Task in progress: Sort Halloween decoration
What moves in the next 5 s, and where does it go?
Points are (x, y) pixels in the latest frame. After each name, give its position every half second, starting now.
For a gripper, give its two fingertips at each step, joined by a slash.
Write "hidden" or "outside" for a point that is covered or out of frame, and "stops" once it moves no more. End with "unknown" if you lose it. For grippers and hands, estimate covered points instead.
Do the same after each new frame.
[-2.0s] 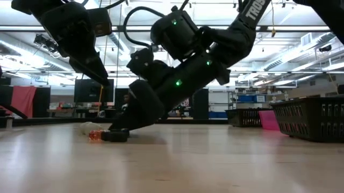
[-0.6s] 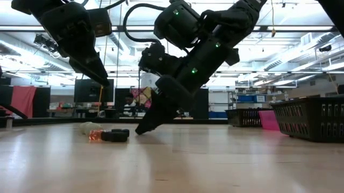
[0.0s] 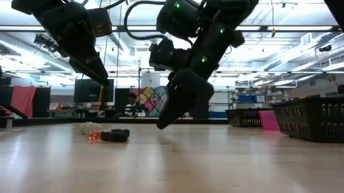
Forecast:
robot's right gripper: (160, 127)/(160, 125) (189, 102)/(188, 101) (229, 93)/(227, 91) (256, 102)/(255, 99) (281, 117)/(280, 114) (284, 126)/(283, 121) (279, 120)/(278, 115) (242, 96)/(244, 92) (186, 63)/(189, 67) (141, 83)/(147, 87) (83, 105)/(96, 104)

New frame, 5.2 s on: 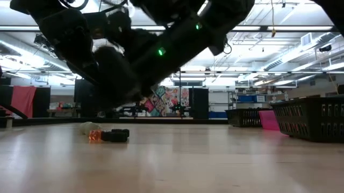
translucent orange pumpkin: (98, 135) (77, 133) (64, 137) stops
small white skull: (94, 130) hidden hidden hidden hidden (209, 98) hidden hidden hidden hidden hidden
small black figurine: (120, 133) (120, 133) (123, 133) (135, 131) (139, 131) stops
robot's right gripper: (83, 111)/(98, 109) (88, 135)/(101, 131) (97, 139)/(104, 137) (130, 120)/(134, 117) (188, 104)/(189, 99) (213, 101)/(212, 95) (227, 87)/(227, 81) (243, 91)/(242, 85) (252, 102)/(254, 98) (254, 115)/(256, 112) (250, 115)/(254, 112)

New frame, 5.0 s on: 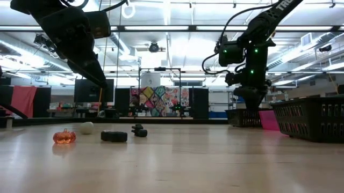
small white skull: (86, 128) (86, 128) (86, 128) (86, 128) (86, 128) (88, 128) (91, 128) (94, 128) (109, 125) (142, 121) hidden
robot's left gripper: (105, 85)/(104, 81) (105, 85)/(104, 81) (110, 81)/(110, 77) (103, 86)/(101, 82) (92, 88)/(89, 84) (89, 84)/(88, 80) stops
robot's right gripper: (250, 115)/(254, 112) (235, 105)/(239, 101) (196, 90)/(201, 89) (141, 89)/(148, 89) (97, 87)/(108, 89) (78, 99)/(93, 101) (70, 134)/(87, 129) (81, 141)/(89, 138) (93, 139)/(98, 136) (130, 131)/(132, 127) (165, 128)/(166, 123)

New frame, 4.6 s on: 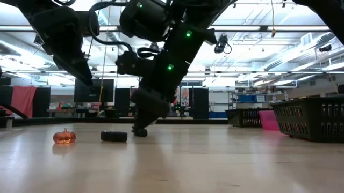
robot's left gripper: (91, 83)/(90, 79) (91, 83)/(91, 78) (92, 82)/(92, 78) (93, 82)/(92, 77) (95, 80)/(95, 75) (97, 79)/(97, 74) (97, 79)/(96, 74) (97, 79)/(96, 74) (99, 78)/(99, 73) stops
robot's right gripper: (137, 130)/(139, 127) (172, 128)/(172, 123) (205, 113)/(204, 108) (216, 86)/(216, 81) (242, 94)/(242, 91) (242, 107)/(244, 105) (241, 113)/(245, 110) (227, 100)/(230, 98) (200, 96)/(203, 94) (160, 101)/(164, 100) (131, 97)/(139, 99)

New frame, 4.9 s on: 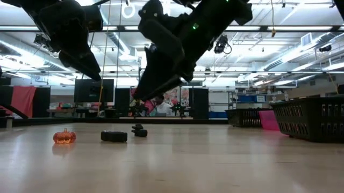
small black figurine: (139, 131) (139, 131) (140, 131) (142, 131) (162, 129) (225, 87) (273, 65) hidden hidden hidden hidden
robot's right gripper: (136, 97)/(143, 99) (131, 113)/(141, 113) (128, 132)/(139, 131) (132, 139)/(138, 137) (154, 136)/(156, 135) (214, 97)/(214, 96) (276, 75)/(275, 75) (318, 109)/(316, 107) (325, 121)/(319, 117) (285, 86)/(282, 84) (230, 54)/(228, 59)

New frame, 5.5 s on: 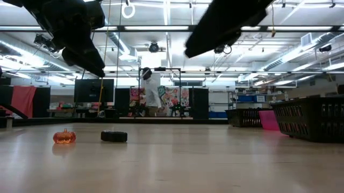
flat black decoration: (114, 137) (114, 137) (114, 137) (114, 137) (112, 137) (130, 135) (176, 103) (236, 75) (293, 69) hidden hidden
robot's right gripper: (189, 49)/(188, 56) (146, 60)/(149, 66) (119, 89)/(127, 91) (105, 129)/(117, 126) (108, 143)/(115, 140) (122, 140)/(124, 138) (168, 105)/(168, 104) (235, 76)/(233, 76) (294, 71)/(292, 71) (333, 108)/(329, 107) (331, 113)/(322, 109)

